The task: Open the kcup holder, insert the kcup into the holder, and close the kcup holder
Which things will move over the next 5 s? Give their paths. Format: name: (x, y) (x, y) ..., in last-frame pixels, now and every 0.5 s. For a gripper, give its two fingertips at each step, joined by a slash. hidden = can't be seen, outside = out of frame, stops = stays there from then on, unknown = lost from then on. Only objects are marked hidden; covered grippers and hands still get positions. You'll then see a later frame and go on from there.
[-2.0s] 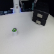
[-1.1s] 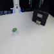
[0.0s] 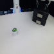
black K-cup holder drawer with silver handle: (41, 14) (41, 14) (41, 14) (41, 14) (41, 14) (41, 14) (41, 14) (41, 14) (41, 14) (41, 14) (40, 15)
robot gripper with teal finger pads: (38, 7)/(45, 9) (38, 10)/(45, 12) (37, 12)/(44, 14) (36, 15)/(43, 17) (36, 16)/(42, 18) (37, 16)/(42, 18) (37, 16)/(42, 18) (37, 16)/(42, 18) (37, 16)/(42, 18) (37, 17)/(42, 19) (36, 19)/(42, 21)

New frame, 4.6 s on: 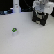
black K-cup holder drawer with silver handle: (40, 14) (40, 15) (40, 17) (40, 18) (39, 20) (39, 20) stops
robot gripper with teal finger pads: (37, 17)/(42, 19) (36, 20)/(42, 21) (35, 22)/(41, 24) (35, 23)/(41, 26) (34, 25)/(41, 28) (33, 27)/(41, 30) (32, 26)/(40, 31) (29, 24)/(38, 30) (27, 22)/(33, 30) (25, 20)/(28, 29) (21, 21)/(22, 30)

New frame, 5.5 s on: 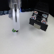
white K-cup with green lid: (15, 32) (15, 32) (15, 32) (15, 32) (17, 29) (20, 24) (23, 19) (28, 14) (32, 10) (36, 9) (36, 10)
robot gripper with teal finger pads: (17, 23)/(17, 32) (14, 27)/(14, 36) (14, 29)/(14, 37) (14, 31)/(14, 36) (16, 28)/(16, 31) (19, 22)/(20, 26) (21, 16)/(23, 20) (26, 11)/(29, 15) (30, 9)/(34, 11) (33, 8)/(38, 10) (34, 9)/(38, 11)

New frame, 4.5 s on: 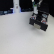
white K-cup with green lid: (36, 9) (36, 10) (37, 12) (38, 12) (38, 14) (39, 14) (40, 14) (39, 17) (39, 18) stops
robot gripper with teal finger pads: (33, 8)/(38, 10) (34, 9)/(38, 11) (35, 11)/(39, 12) (36, 11)/(40, 12) (36, 13)/(40, 15) (37, 12)/(41, 14) (38, 13)/(42, 14) (37, 15)/(42, 17) (37, 17)/(42, 18) (36, 15)/(43, 17) (36, 13)/(45, 15)

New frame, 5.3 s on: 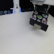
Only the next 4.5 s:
black K-cup holder drawer with silver handle: (39, 21) (39, 21) (39, 21) (39, 21) (39, 20) (40, 19) (40, 17) (40, 16) (41, 15) (41, 14)
robot gripper with teal finger pads: (36, 12)/(45, 14) (33, 15)/(42, 18) (33, 19)/(42, 22) (33, 23)/(42, 26) (34, 26)/(43, 29) (36, 25)/(44, 26) (38, 24)/(46, 24) (40, 23)/(47, 22) (42, 20)/(48, 19) (44, 17)/(49, 16)

